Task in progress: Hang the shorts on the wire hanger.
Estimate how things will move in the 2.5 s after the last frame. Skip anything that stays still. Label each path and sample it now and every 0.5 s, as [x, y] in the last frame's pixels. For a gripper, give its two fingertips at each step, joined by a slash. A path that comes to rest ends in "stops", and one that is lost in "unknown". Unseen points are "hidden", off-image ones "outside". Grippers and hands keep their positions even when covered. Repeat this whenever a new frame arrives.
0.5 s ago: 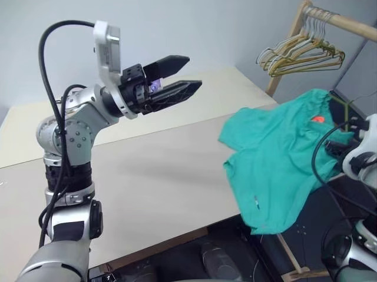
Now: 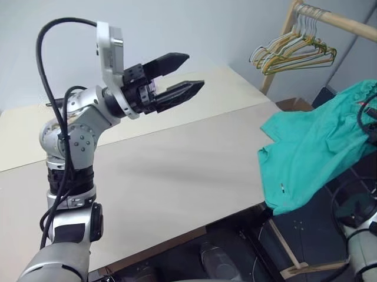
teal shorts: [318, 147] [332, 155] [330, 158] [328, 161] [330, 176] [342, 201]
left gripper: [189, 56]/[204, 83] [186, 62]/[202, 90] [177, 75]/[193, 102] [168, 88]/[185, 113] [152, 111]/[168, 136] [139, 127]/[155, 154]
right gripper: [371, 115]/[365, 121] outside outside outside [295, 87]/[267, 108] [242, 103]/[231, 126]

